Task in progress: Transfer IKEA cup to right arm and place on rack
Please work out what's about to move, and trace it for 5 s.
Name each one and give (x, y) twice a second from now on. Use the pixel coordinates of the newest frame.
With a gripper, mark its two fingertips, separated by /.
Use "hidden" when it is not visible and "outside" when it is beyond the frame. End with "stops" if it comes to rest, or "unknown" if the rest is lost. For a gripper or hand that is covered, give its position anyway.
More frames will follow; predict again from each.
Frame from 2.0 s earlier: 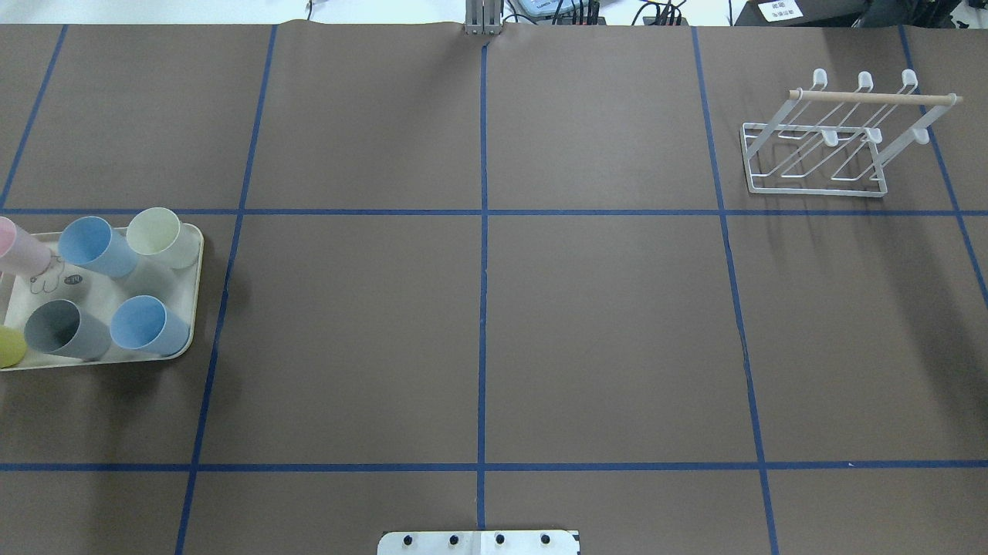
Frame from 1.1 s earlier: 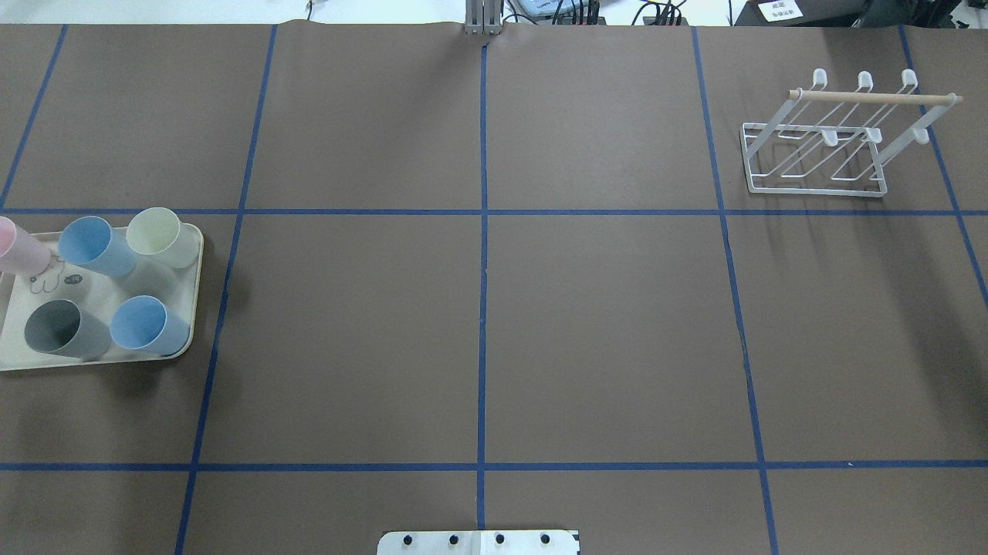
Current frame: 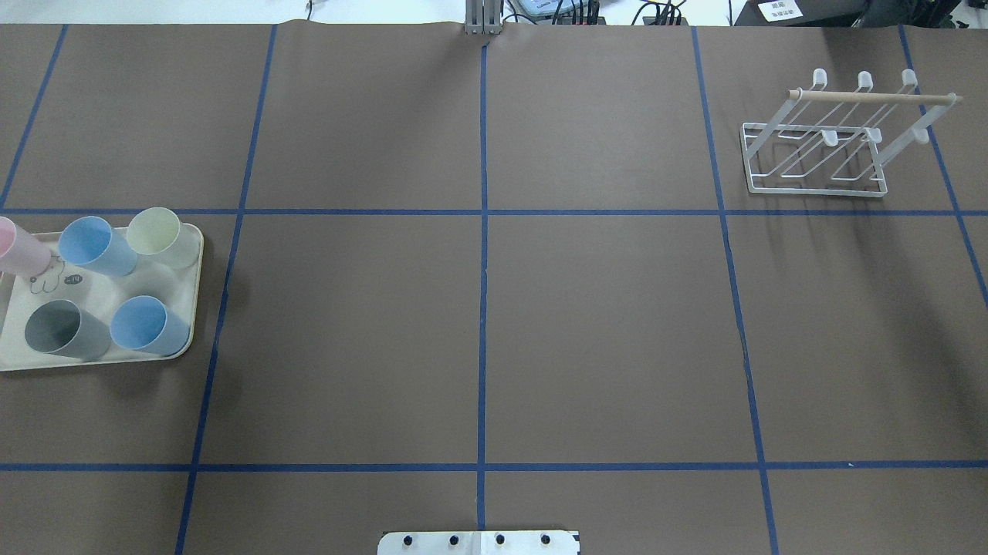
yellow cup: hidden hidden (29, 135) (125, 107) (207, 88) (261, 88) (315, 88) (358, 106) (385, 129) (402, 128) (414, 124)
robot's left gripper: outside outside outside (109, 143)/(109, 141) (212, 118)/(212, 115) (277, 113)/(276, 111) (336, 124)/(335, 122) (364, 151)/(364, 148) (381, 169)/(381, 167) (405, 167)/(404, 165) (410, 164)/(409, 162)
robot's right gripper: outside (886, 69)/(938, 68) (770, 54)/(823, 62) (669, 48)/(714, 80) (577, 54)/(608, 107) (502, 53)/(523, 121) (479, 47)/(496, 121) (469, 50)/(485, 127) (464, 52)/(480, 129) (454, 54)/(470, 132) (450, 59)/(467, 137)

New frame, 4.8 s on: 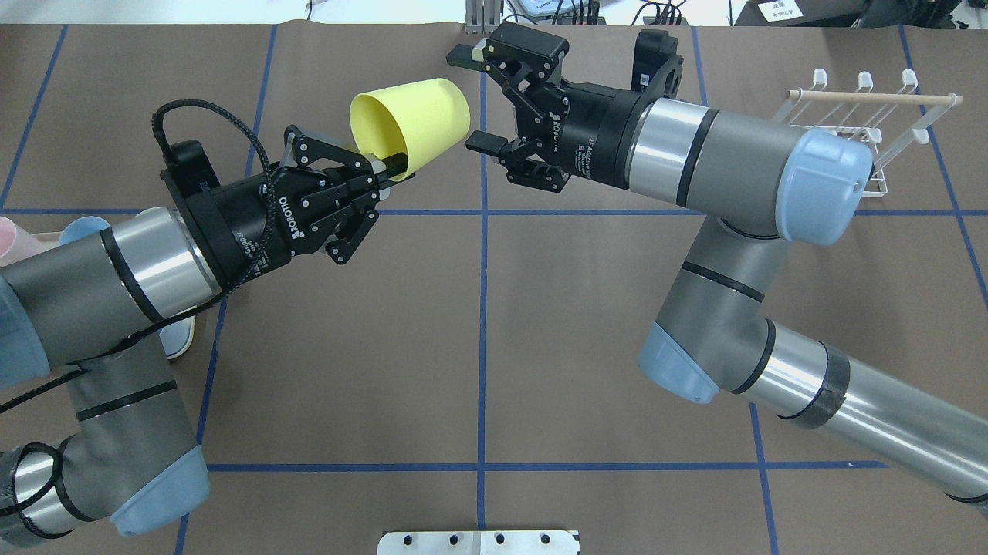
yellow cup: (411, 125) (419, 124) (427, 123) (434, 123) (439, 123) (441, 124) (480, 84) (556, 37) (670, 23) (829, 45) (956, 74)
robot's left gripper: (409, 165)/(408, 162) (415, 163)/(414, 160) (424, 159)/(424, 157) (433, 160)/(432, 157) (437, 159)/(437, 157) (444, 175)/(440, 138) (431, 198)/(421, 118) (413, 185)/(409, 110) (351, 177)/(385, 122) (269, 190)/(327, 149) (231, 209)/(294, 173)
robot's right gripper: (452, 57)/(468, 135) (448, 62)/(465, 140) (441, 72)/(459, 149) (440, 72)/(457, 151) (440, 72)/(457, 150) (437, 81)/(450, 142) (472, 36)/(482, 97) outside/(564, 36) outside/(671, 7) (816, 7)/(850, 24) (956, 58)/outside

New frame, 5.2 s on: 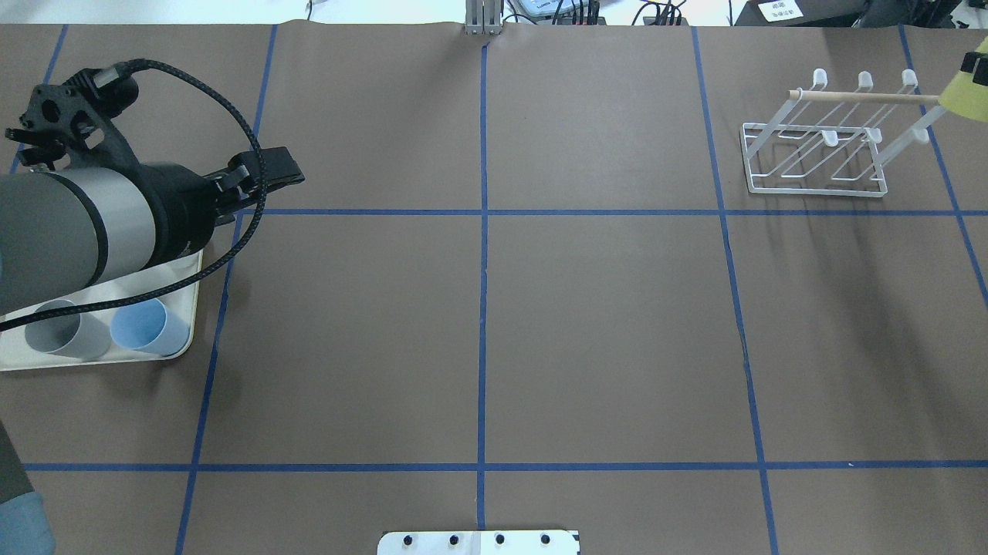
yellow cup: (976, 83) (982, 102) (971, 113) (966, 113) (961, 114) (955, 116) (948, 111) (944, 102) (946, 96) (951, 90) (956, 87)
robot's right gripper: (985, 63)/outside (979, 76)/outside (952, 98)/outside (949, 95)/outside (934, 100)/(986, 88) (926, 106)/(976, 95) (917, 100)/(967, 88) (911, 92)/(961, 79) (913, 85)/(964, 72) (920, 75)/(972, 62) (925, 76)/(977, 64)

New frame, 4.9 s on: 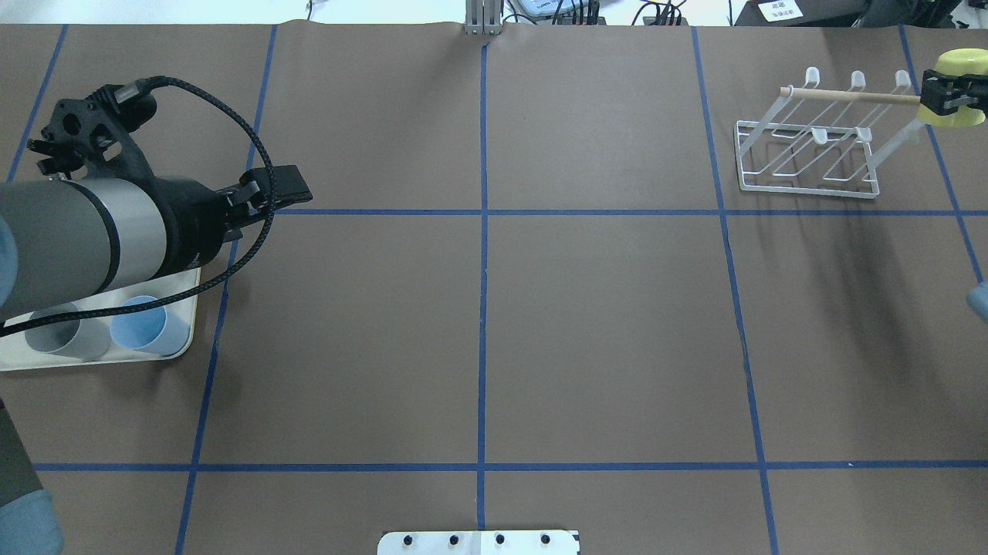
yellow cup: (957, 86) (952, 87) (961, 81) (973, 76) (960, 95) (951, 105) (940, 107) (936, 109) (929, 117) (917, 133) (905, 149)
robot's right gripper: (925, 76)/(977, 64) (918, 79)/(970, 67) (931, 69)/(985, 58) (961, 56)/outside (936, 78)/outside (923, 91)/(977, 86) (912, 90)/(965, 84) (908, 95)/(961, 89) (904, 96)/(957, 90) (899, 100)/(969, 93) (888, 94)/(955, 85)

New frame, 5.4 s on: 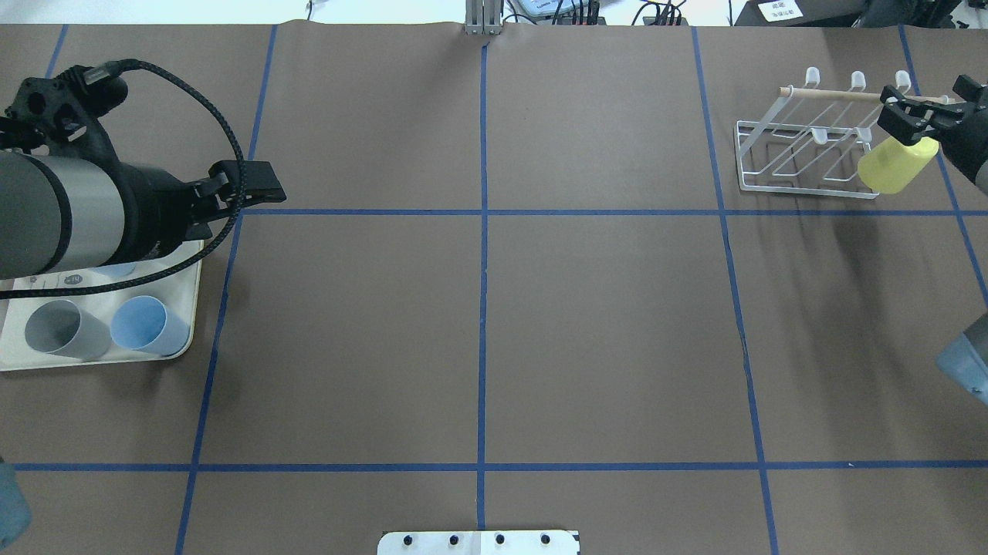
robot's left gripper: (180, 221)/(251, 193) (84, 242)/(164, 228) outside/(79, 271) outside/(2, 310) outside outside outside outside/(18, 315) outside/(47, 316) outside/(57, 331) (4, 341)/(52, 337)
robot's right gripper: (876, 85)/(943, 75) (831, 87)/(891, 82) (762, 86)/(811, 93) (695, 78)/(738, 100) (653, 90)/(696, 117) (653, 107)/(694, 136) (639, 113)/(681, 142) (635, 118)/(676, 146) stops

